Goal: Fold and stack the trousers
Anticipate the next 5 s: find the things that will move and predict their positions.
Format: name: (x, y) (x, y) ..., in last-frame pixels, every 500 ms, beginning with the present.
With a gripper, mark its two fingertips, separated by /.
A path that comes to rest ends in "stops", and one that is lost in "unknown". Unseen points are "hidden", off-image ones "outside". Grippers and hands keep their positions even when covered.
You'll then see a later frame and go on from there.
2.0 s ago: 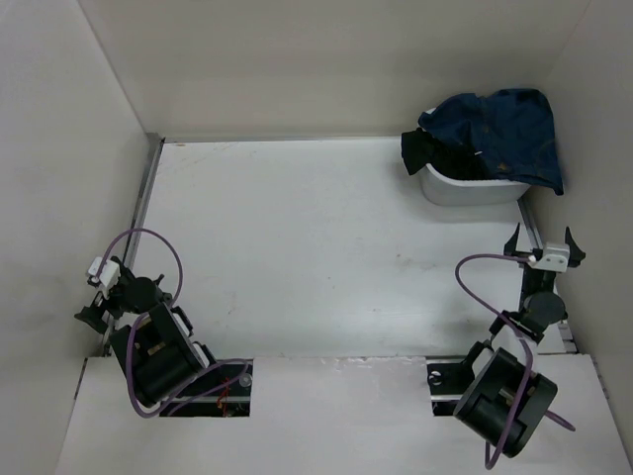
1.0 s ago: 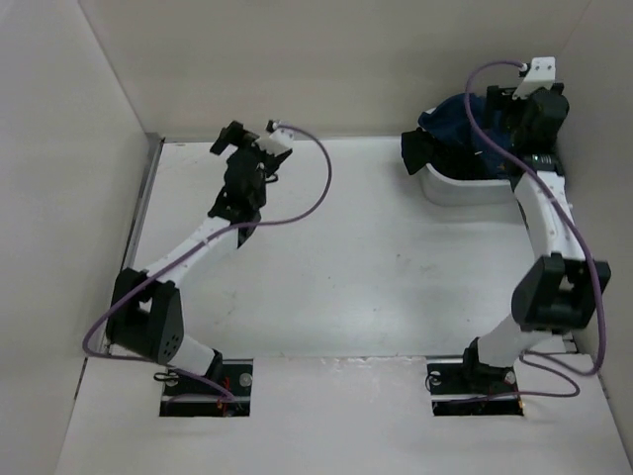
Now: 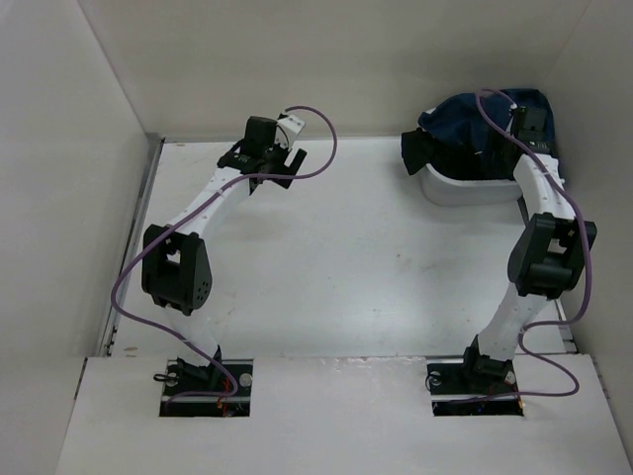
dark blue jeans: (500, 133) (501, 129) (508, 106) (374, 92) (254, 230) (244, 275) (260, 285) (270, 291) (281, 293) stops
robot's left gripper: (260, 157)/(289, 175) (257, 157)/(286, 175) (250, 153)/(280, 170) (190, 151)/(229, 158) (163, 146)/(205, 152) (120, 159)/(162, 170) (120, 297)/(161, 317) (127, 314)/(160, 340) (174, 205)/(197, 238) (270, 229)/(284, 259) (271, 243)/(272, 244)
robot's right gripper: (488, 168)/(516, 172) (501, 168)/(501, 168) (567, 27)/(567, 27) outside (290, 33)/(290, 33) (386, 181)/(417, 178) (303, 173)/(332, 170) (320, 192)/(321, 192) (358, 184)/(386, 187) (387, 240)/(415, 246) (404, 253)/(404, 253)

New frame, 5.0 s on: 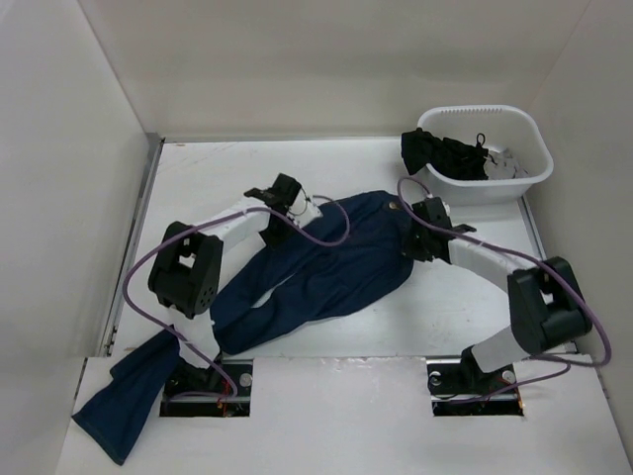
dark blue jeans: (278, 294) (305, 242) (319, 234) (320, 234) (320, 234) (320, 234) (320, 233) (323, 229) (339, 221) (345, 231) (335, 223)
robot's left gripper: (271, 243)/(272, 244) (267, 109)/(283, 132) (160, 199)/(181, 222) (156, 240)/(168, 258) (146, 190)/(147, 192) (206, 177)/(222, 209) (206, 225)/(222, 255) (197, 216)/(198, 217) (281, 111)/(282, 114) (211, 143)/(211, 145) (191, 142)/(190, 164)
robot's right gripper: (404, 253)/(404, 253) (400, 258)/(404, 259) (424, 264)/(444, 278) (448, 276)/(458, 287) (450, 274)/(450, 274) (446, 271)/(448, 273) (446, 271)/(448, 272) (446, 272)/(447, 273) stops

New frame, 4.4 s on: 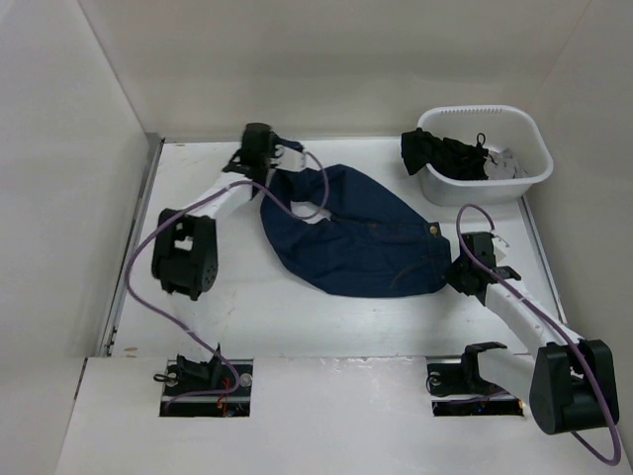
dark blue jeans: (347, 233) (337, 224) (327, 216) (317, 210) (317, 210) (322, 207) (344, 221) (348, 224) (334, 220) (321, 218) (318, 218)
robot's left gripper: (250, 139)/(250, 141) (179, 154)/(178, 170) (190, 123)/(191, 149) (164, 120)/(170, 146) (163, 133)/(165, 161) (131, 161)/(151, 187) (166, 207)/(183, 226) (160, 194)/(161, 196) (143, 152)/(144, 153) (183, 81)/(193, 104) (130, 167)/(149, 177)
robot's right gripper: (447, 277)/(447, 278) (449, 276)/(449, 276) (449, 274)/(449, 275) (445, 279)/(446, 279) (435, 271)/(442, 277) (468, 231)/(468, 231) (484, 263)/(484, 263) (481, 265)/(481, 265) (478, 264)/(478, 264) (469, 268)/(469, 268) (459, 268)/(459, 268)

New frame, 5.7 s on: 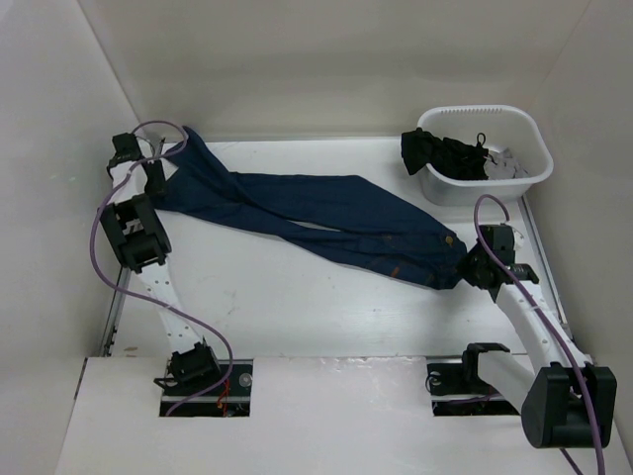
dark blue jeans: (316, 218) (312, 212) (320, 232) (322, 228) (325, 220) (322, 224) (320, 227) (320, 227) (320, 227) (319, 231) (313, 251)
robot's left gripper: (146, 199)/(163, 197) (136, 217)/(139, 217) (108, 259)/(110, 259) (129, 188)/(132, 189) (161, 212)/(163, 214) (151, 243)/(154, 244) (190, 201)/(220, 212) (135, 226)/(170, 227) (164, 229)/(172, 229) (134, 252)/(135, 252) (125, 319)/(127, 321)
robot's right gripper: (458, 269)/(458, 269) (486, 237)/(486, 237) (485, 260)/(485, 260) (485, 259)/(485, 259) (486, 259)/(486, 259) (478, 260)/(478, 260) (473, 261)/(473, 261) (472, 263)/(472, 263) (473, 262)/(473, 262) (490, 240)/(490, 240) (496, 269)/(499, 273)

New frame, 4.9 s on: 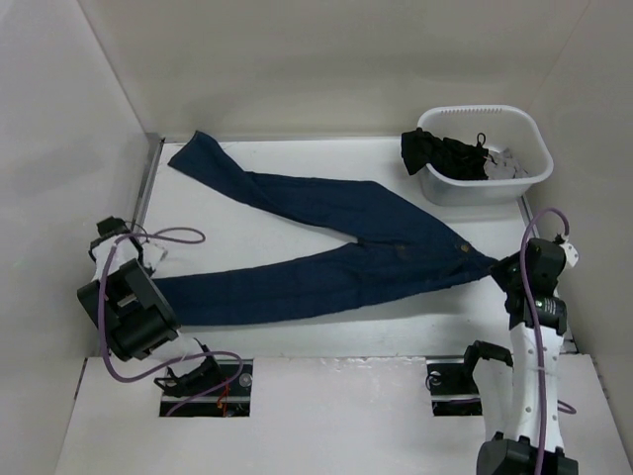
dark blue jeans: (313, 247) (313, 261) (313, 261) (313, 261) (310, 265) (310, 267) (310, 267) (310, 268) (316, 276) stops
robot's left gripper: (122, 307)/(125, 308) (97, 297)/(118, 309) (133, 169)/(162, 179) (194, 165)/(218, 172) (165, 204)/(187, 213) (133, 173)/(161, 185) (139, 196)/(165, 200) (162, 213)/(164, 213) (145, 202)/(169, 206) (173, 198)/(194, 201) (148, 199)/(170, 195)
robot's right gripper: (496, 264)/(496, 264) (519, 264)/(528, 286) (441, 242)/(460, 257) (433, 242)/(450, 257) (439, 255)/(454, 273) (387, 185)/(411, 191) (381, 204)/(409, 207) (395, 213)/(395, 213) (423, 228)/(423, 228) stops

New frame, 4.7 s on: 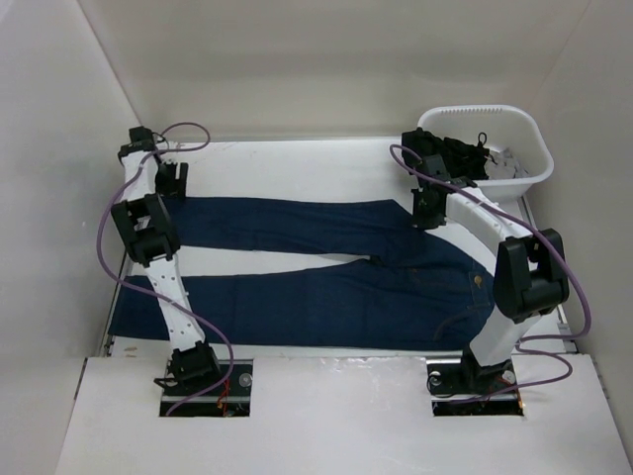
dark blue jeans: (316, 279) (316, 278) (315, 277) (313, 279) (312, 284) (315, 286) (316, 286) (316, 291) (315, 298) stops
robot's left gripper: (162, 201)/(185, 201) (157, 199)/(178, 195) (165, 200)/(167, 199) (152, 190)/(154, 190) (140, 258)/(142, 258) (151, 251)/(153, 251) (152, 244)/(154, 245) (122, 236)/(124, 236) (131, 239)/(134, 240) (142, 239)/(144, 239) (139, 239)/(141, 239)
robot's right gripper: (421, 228)/(421, 228) (418, 228)/(418, 228) (420, 224)/(420, 224) (426, 207)/(426, 207) (387, 310)/(409, 311) (365, 204)/(395, 212) (380, 250)/(381, 250) (408, 282)/(413, 285) (406, 274)/(437, 293) (410, 251)/(442, 263) (443, 280)/(443, 280)

